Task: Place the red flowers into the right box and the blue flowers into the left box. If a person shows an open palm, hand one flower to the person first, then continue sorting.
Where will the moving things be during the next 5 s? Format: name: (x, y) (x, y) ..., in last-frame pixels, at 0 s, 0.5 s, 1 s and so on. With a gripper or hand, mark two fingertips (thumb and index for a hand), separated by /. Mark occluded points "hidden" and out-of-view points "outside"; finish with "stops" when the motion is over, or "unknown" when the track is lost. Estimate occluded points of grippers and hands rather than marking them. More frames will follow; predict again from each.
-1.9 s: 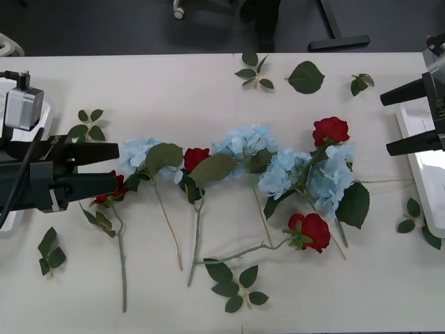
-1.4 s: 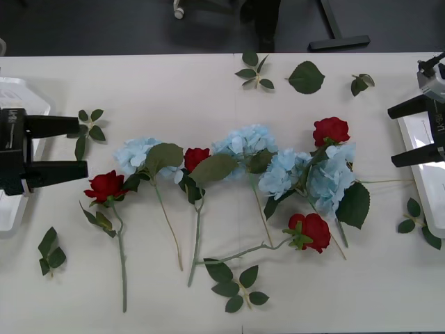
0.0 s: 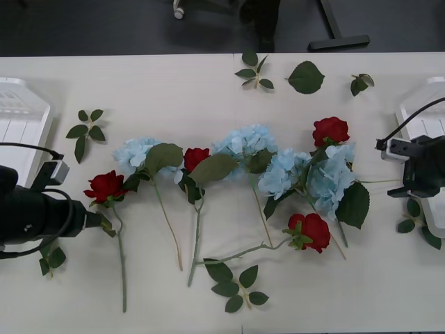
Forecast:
red rose: (111, 221) (111, 221) (111, 221) (113, 222) (106, 221) (97, 202) (88, 171) (80, 141) (74, 63) (92, 50) (177, 65)
blue hydrangea: (343, 184) (343, 184) (343, 184) (339, 182) (327, 171) (293, 142) (247, 105) (201, 68) (236, 89) (332, 124) (353, 136)
robot's left gripper: (97, 221)/(59, 221) (116, 227)/(79, 226) (127, 227)/(90, 226) (133, 226)/(97, 224) (119, 228)/(110, 227) (112, 225)/(111, 225) (103, 210)/(103, 210) (95, 155)/(95, 155) (94, 78)/(94, 78) (107, 54)/(106, 54) (189, 77)/(188, 77)
robot's right gripper: (392, 191)/(397, 154) (380, 204)/(384, 168) (374, 200)/(376, 180) (374, 191)/(374, 190) (355, 192)/(355, 192) (321, 167)/(321, 167) (242, 146)/(242, 146) (203, 124)/(203, 123) (246, 138)/(246, 138) (352, 155)/(352, 155) (379, 167)/(381, 163)

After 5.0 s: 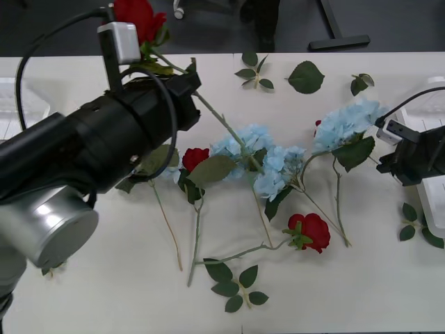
red rose: (177, 65) (210, 62) (243, 59) (250, 58) (250, 58) (250, 58) (244, 62) (236, 68) (284, 90) (365, 95) (410, 69)
blue hydrangea: (353, 136) (348, 142) (344, 148) stops
human hand: outside outside outside outside outside outside outside outside outside (206, 76)/(227, 110) (203, 86)/(227, 120)
robot's left gripper: (189, 77)/(188, 77) (251, 69)/(251, 69) (266, 62)/(265, 62) (267, 62)/(266, 62) (267, 62)/(266, 62) (268, 63)/(267, 63) (286, 65)/(251, 62) (294, 66)/(245, 62) (289, 74)/(243, 70) (219, 141)/(179, 140) (174, 188)/(136, 191)
robot's right gripper: (379, 167)/(381, 163) (366, 183)/(375, 157) (393, 166)/(387, 140) (354, 158)/(335, 125) (319, 163)/(311, 138) (308, 151)/(307, 151) (308, 152)/(308, 151) (308, 152)/(308, 152) (339, 154)/(339, 153) (400, 155)/(400, 155) outside

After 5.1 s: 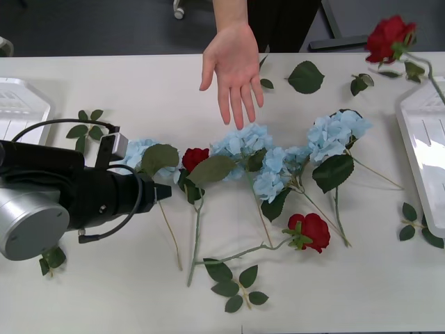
red rose: (412, 60) (388, 3) hidden (300, 0) (300, 0) hidden hidden hidden hidden hidden hidden
blue hydrangea: (149, 180) (149, 180) (149, 180) (149, 180) (149, 180) (149, 180) (149, 180) (149, 180) (149, 180) (151, 180) (111, 156)
human hand: (202, 90)/(227, 123) (188, 88)/(214, 121) (278, 0)/(289, 2) outside outside outside outside outside outside outside outside
robot's left gripper: (169, 191)/(131, 195) (168, 195)/(130, 197) (168, 195)/(130, 197) (168, 195)/(130, 197) (168, 195)/(130, 197) (168, 195)/(130, 197) (167, 195)/(129, 198) (158, 196)/(119, 199) (172, 200)/(136, 202) (170, 200)/(151, 201) (158, 190)/(157, 190)
robot's right gripper: outside (388, 48)/(388, 48) outside outside outside (290, 2)/(294, 1) (300, 66)/(303, 57) (366, 135)/(369, 116) (371, 163)/(379, 131) (351, 175)/(362, 147) (340, 170)/(347, 155)

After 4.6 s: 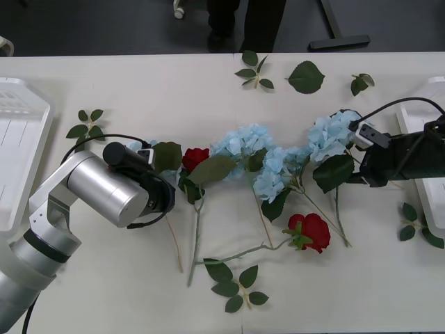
blue hydrangea: (343, 150) (341, 150) (339, 150) (335, 110) (270, 69) (186, 46) (153, 48) (152, 48) (150, 51) (149, 54) (125, 48)
blue hydrangea: (152, 180) (101, 151) (50, 122) (0, 111) hidden (0, 143) hidden (0, 143) stops
robot's left gripper: (166, 200)/(154, 200) (151, 185)/(151, 185) (45, 146)/(45, 146) outside outside outside (82, 171)/(49, 155) (166, 186)/(139, 170) (206, 162)/(182, 151) (195, 154)/(194, 154) (192, 154)/(192, 154)
robot's right gripper: (345, 176)/(357, 149) (341, 166)/(346, 156) (344, 159)/(344, 159) (349, 135)/(349, 135) (267, 100)/(267, 100) (182, 71)/(182, 70) (153, 77)/(153, 77) (152, 78)/(152, 78) (149, 84)/(149, 84) (149, 85)/(149, 85) (145, 85)/(153, 82)

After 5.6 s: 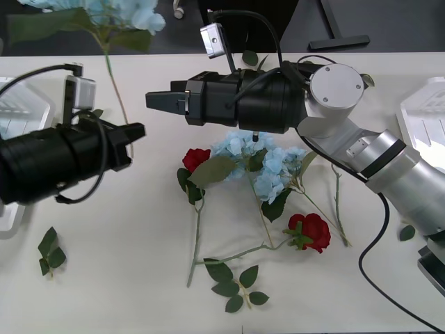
blue hydrangea: (96, 40) (28, 44) (1, 45) stops
red rose: (333, 164) (333, 164) (333, 164) (333, 164) (333, 164) (334, 157) (332, 132) (297, 45) (240, 2) (211, 0) (213, 0)
human hand: outside (165, 86)/(187, 114) (170, 86)/(192, 113) (174, 85)/(199, 110) (171, 84)/(198, 109) (168, 85)/(197, 111) (166, 86)/(196, 112) (171, 79)/(201, 105) (175, 70)/(204, 96) outside outside
robot's left gripper: (143, 129)/(143, 129) (39, 124)/(39, 124) (25, 125)/(25, 125) stops
robot's right gripper: (146, 96)/(168, 85) (231, 142)/(251, 134) (315, 165)/(341, 150) (321, 170)/(350, 156) (322, 170)/(348, 159) (336, 162)/(337, 161) (336, 146)/(337, 146) (305, 43)/(305, 43) outside outside outside

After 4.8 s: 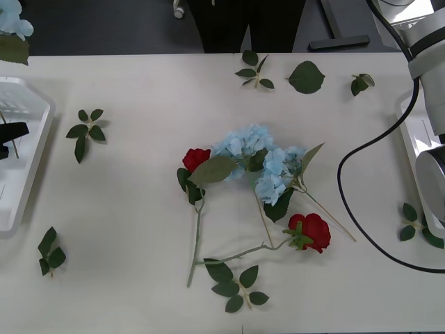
blue hydrangea: (1, 45) (1, 45) (0, 52) (0, 59) (0, 89) (0, 125) (0, 144) (0, 144) (0, 144) hidden (0, 144)
blue hydrangea: (291, 185) (291, 185) (291, 185) (291, 185) (291, 185) (291, 185) (291, 185) (294, 183) (293, 169) (240, 92) (189, 46)
robot's left gripper: (24, 127)/(24, 127) (24, 127)/(24, 127) (24, 127)/(23, 127) (21, 132)/(21, 132) outside outside outside outside (32, 163)/outside (120, 186)/(85, 182) (174, 186)/(138, 182)
robot's right gripper: outside outside (214, 54)/(225, 28) (292, 141)/(299, 115) (317, 191)/(334, 162) (308, 204)/(329, 177) (302, 206)/(323, 181) (310, 195)/(316, 189) (311, 183)/(311, 183) (281, 111)/(281, 111) (190, 66)/(190, 66)

